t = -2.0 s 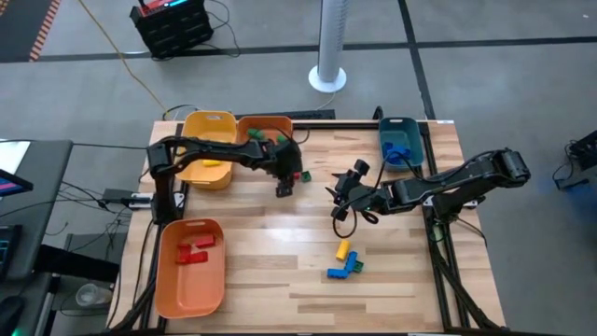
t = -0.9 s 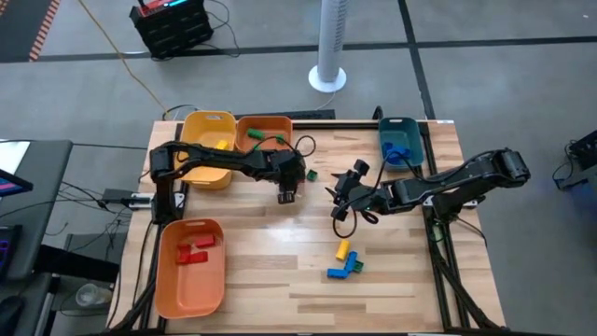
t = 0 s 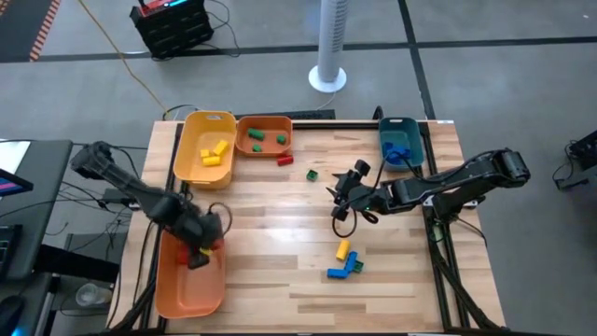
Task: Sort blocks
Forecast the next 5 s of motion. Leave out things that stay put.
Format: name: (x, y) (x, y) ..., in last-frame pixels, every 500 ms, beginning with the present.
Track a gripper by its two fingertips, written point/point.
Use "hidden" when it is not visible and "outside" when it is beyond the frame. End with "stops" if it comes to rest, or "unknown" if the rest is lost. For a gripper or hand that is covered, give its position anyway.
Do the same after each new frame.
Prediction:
red block: (210, 246) (206, 243) hidden (195, 253) stops
blue block: (337, 273) (337, 273) (337, 273) hidden hidden hidden hidden hidden (313, 189) hidden hidden
yellow block: (342, 249) (342, 249) (342, 249) (342, 249) (342, 249) (342, 249) (340, 224) (339, 165) (345, 133) stops
robot's left gripper: (206, 243)/(208, 251) (188, 247)/(195, 259) (230, 250)/(230, 266) (247, 202)/(254, 217) (251, 194)/(259, 208) (253, 191)/(260, 205) (255, 185)/(261, 200) (267, 171)/(272, 186) (273, 160)/(279, 175) (275, 162)/(281, 177) (283, 168)/(288, 183)
robot's right gripper: (326, 188)/(333, 175) (322, 194)/(328, 181) (331, 247)/(331, 233) (333, 275)/(332, 259) (333, 282)/(333, 266) (335, 284)/(334, 269) (330, 266)/(330, 261) (317, 225)/(317, 219) (301, 182)/(301, 177) (357, 145)/(360, 141) (390, 142)/(395, 139)

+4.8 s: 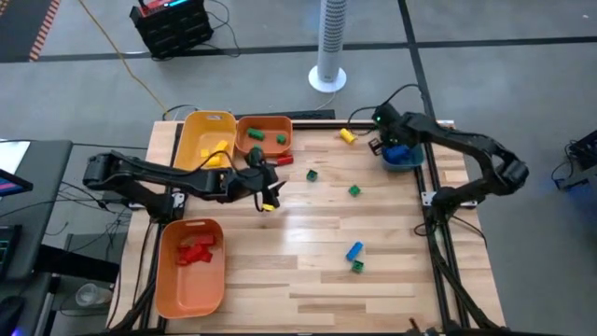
robot's left gripper: (280, 166)/(286, 181) (284, 168)/(290, 183) (283, 169)/(289, 184) (284, 171)/(289, 186) (285, 178)/(290, 193) (285, 178)/(290, 193) (284, 179)/(288, 194) (284, 179)/(288, 194) (283, 179)/(287, 194) (282, 179)/(286, 194) (278, 178)/(282, 193)
robot's right gripper: (387, 140)/(391, 137) (390, 145)/(399, 140) (373, 142)/(383, 133) (344, 204)/(350, 193) (351, 231)/(356, 218) (361, 257)/(359, 241) (363, 255)/(354, 241) (365, 252)/(355, 240) (362, 251)/(353, 241) (357, 241)/(355, 238) (370, 178)/(371, 175)

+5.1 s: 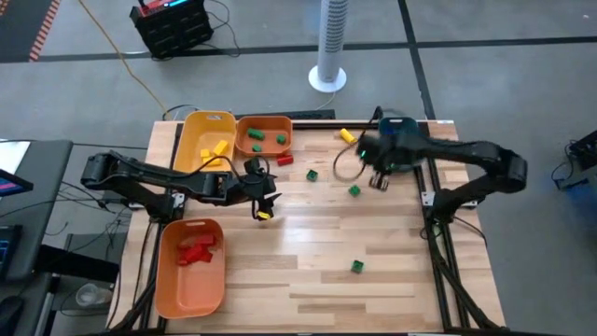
robot's left gripper: (278, 178)/(282, 193) (280, 177)/(284, 192) (280, 177)/(283, 192) (279, 178)/(282, 193) (287, 181)/(289, 196) (301, 171)/(302, 184) (300, 164)/(297, 176) (312, 166)/(308, 178) (312, 171)/(308, 182) (312, 172)/(310, 178) (313, 168)/(311, 174)
robot's right gripper: (378, 169)/(379, 166) (401, 148)/(403, 146) (398, 151)/(402, 148) (392, 145)/(400, 137) (386, 139)/(393, 131) (359, 170)/(364, 160) (351, 205)/(356, 194) (351, 206)/(356, 195) (352, 210)/(356, 199) stops

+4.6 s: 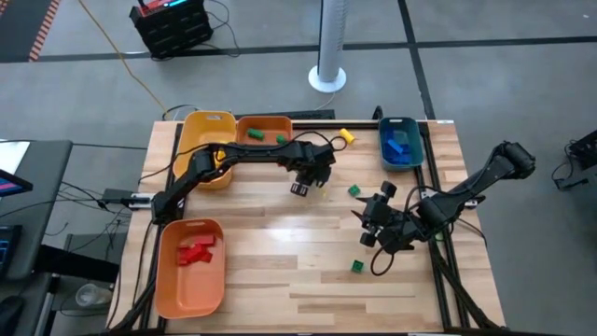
robot's left gripper: (312, 172)/(310, 178) (315, 165)/(313, 171) (308, 157)/(307, 163) (281, 168)/(280, 175) (266, 144)/(267, 151) (263, 130)/(265, 136) (259, 127)/(264, 139) (280, 140)/(279, 154) (290, 158)/(286, 170) (291, 156)/(288, 167) (289, 167)/(286, 178)
robot's right gripper: (351, 211)/(356, 199) (350, 212)/(355, 201) (351, 210)/(356, 199) (349, 216)/(355, 205) (341, 216)/(347, 205) stops

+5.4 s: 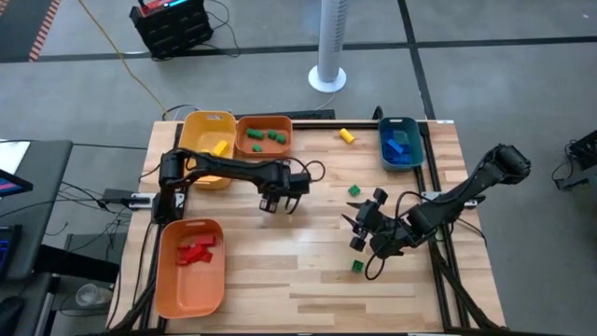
red block: (285, 162) hidden hidden hidden hidden hidden hidden (276, 169) hidden hidden (206, 242)
robot's left gripper: (279, 179)/(275, 190) (274, 176)/(273, 187) (276, 175)/(279, 185) (282, 174)/(283, 185) (282, 174)/(273, 179) (285, 174)/(275, 175) (287, 173)/(278, 174) (286, 171)/(279, 172) (273, 192)/(269, 199) (231, 237)/(231, 245) (192, 245)/(194, 252)

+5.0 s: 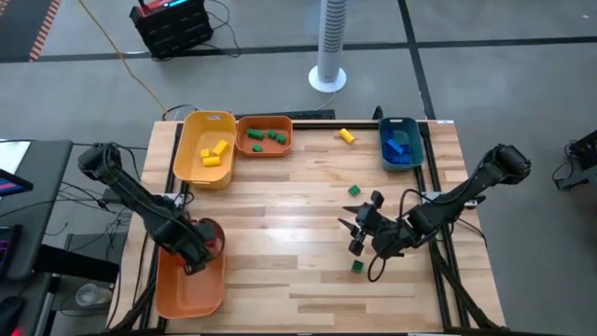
red block: (206, 242) (202, 245) hidden (189, 248) stops
small green block: (357, 267) (357, 267) (357, 267) (357, 267) (352, 259) (343, 245) (335, 231) (304, 220) (287, 212) (284, 208) (285, 207)
robot's left gripper: (192, 245)/(194, 252) (181, 240)/(188, 258) (213, 244)/(217, 261) (224, 227)/(230, 243) (224, 225)/(231, 241) (224, 226)/(230, 242) (243, 195)/(246, 213) (264, 187)/(268, 203) (275, 194)/(278, 210) (285, 200)/(286, 215) (289, 208)/(289, 217)
robot's right gripper: (338, 219)/(343, 208) (336, 229)/(339, 218) (347, 265)/(348, 252) (356, 270)/(360, 253) (355, 273)/(359, 256) (354, 271)/(358, 258) (341, 244)/(343, 238) (295, 220)/(297, 213) (285, 219)/(286, 211) (284, 215)/(284, 207) (284, 213)/(284, 205)

